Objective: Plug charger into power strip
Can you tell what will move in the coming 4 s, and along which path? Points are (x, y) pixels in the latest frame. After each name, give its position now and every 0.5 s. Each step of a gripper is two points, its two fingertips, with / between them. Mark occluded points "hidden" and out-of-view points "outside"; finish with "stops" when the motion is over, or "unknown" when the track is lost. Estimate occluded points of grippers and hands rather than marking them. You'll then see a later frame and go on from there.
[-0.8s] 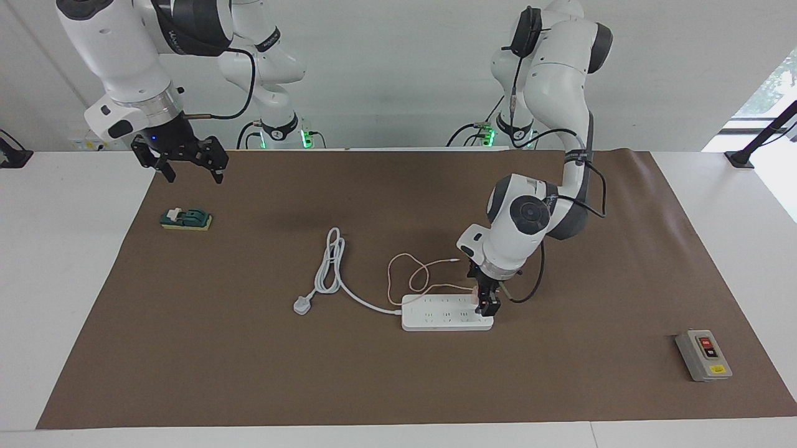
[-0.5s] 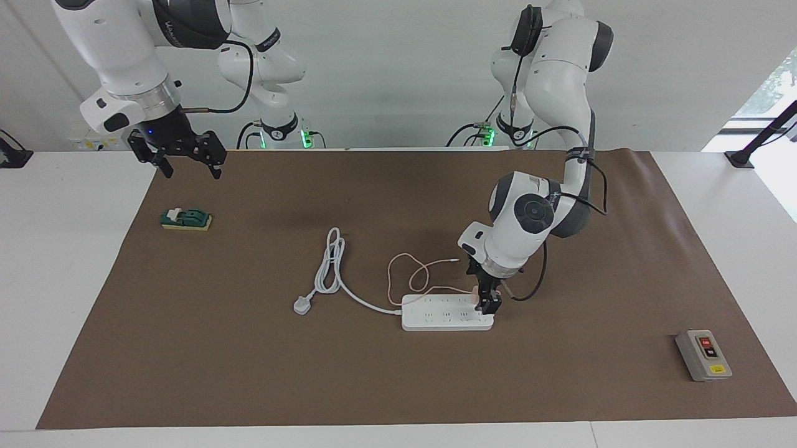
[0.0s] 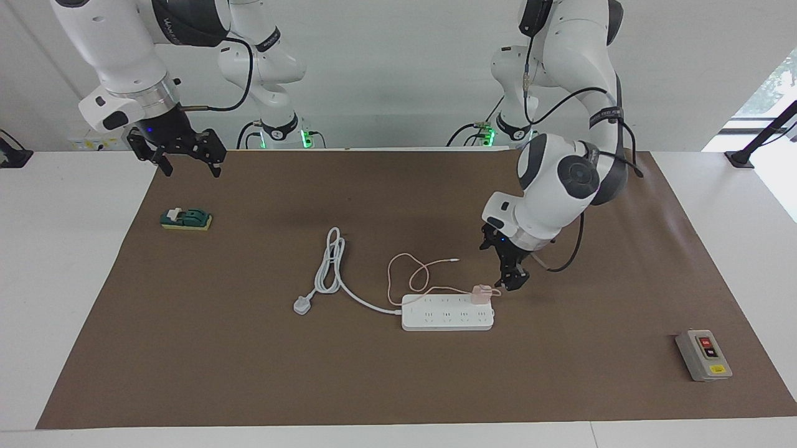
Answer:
robot's left gripper: (485, 248)/(500, 282) (528, 210)/(555, 241) (589, 213)/(628, 229) (604, 212)/(643, 213) (615, 197)/(654, 193) (614, 184)/(652, 179) (603, 175)/(640, 171) stops

